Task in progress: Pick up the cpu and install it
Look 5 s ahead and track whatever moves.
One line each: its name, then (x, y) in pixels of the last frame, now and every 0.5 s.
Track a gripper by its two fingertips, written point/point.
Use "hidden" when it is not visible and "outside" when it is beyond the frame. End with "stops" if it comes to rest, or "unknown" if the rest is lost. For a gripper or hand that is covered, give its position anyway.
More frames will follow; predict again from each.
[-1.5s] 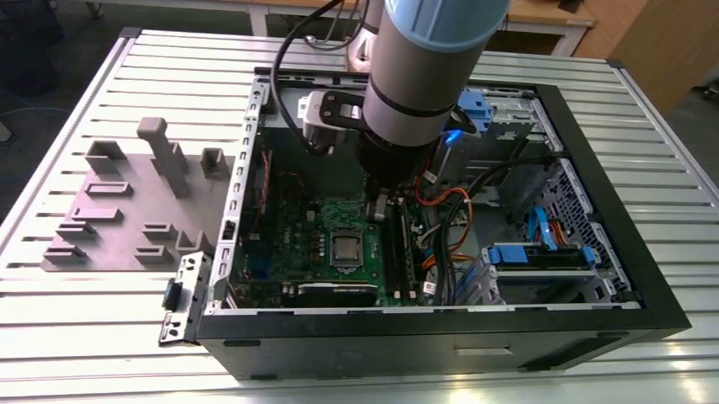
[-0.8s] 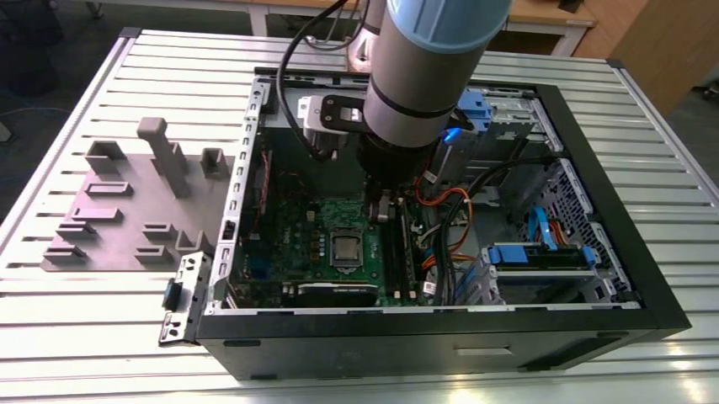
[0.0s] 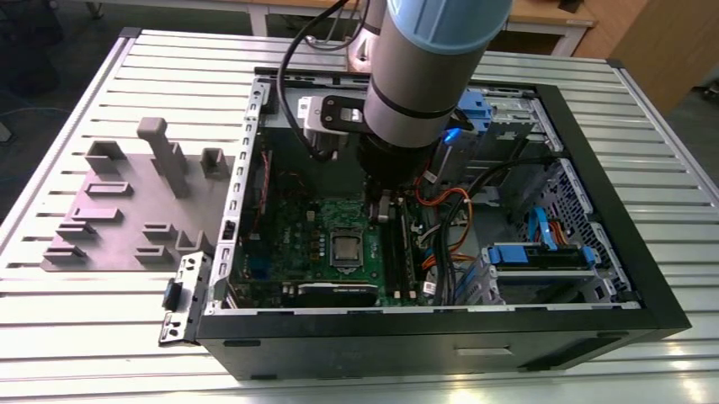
gripper: (374, 213)/(374, 214) (375, 213)/(375, 214) (375, 214)/(375, 214) (375, 215)/(375, 215) (375, 216)/(375, 216) (375, 220)/(375, 220) (375, 222)/(375, 222) (375, 224)/(375, 225) (375, 227)/(375, 227) stops

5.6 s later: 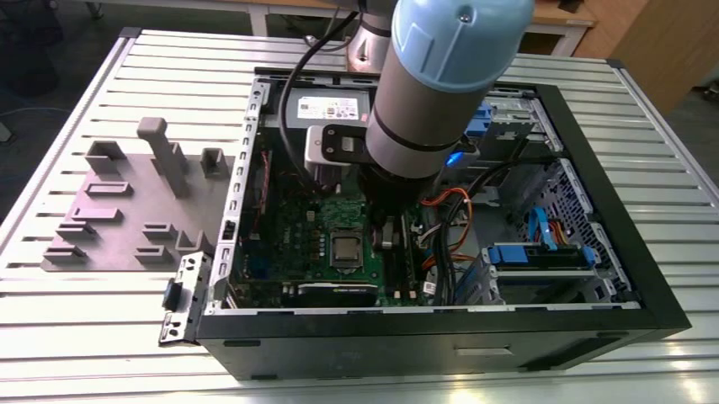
gripper: (375, 234)/(375, 235) (375, 236)/(375, 236) (375, 238)/(375, 238) (375, 240)/(375, 240) (374, 242)/(374, 243) (374, 245)/(374, 245) (374, 246)/(374, 247) (374, 249)/(374, 249) stops

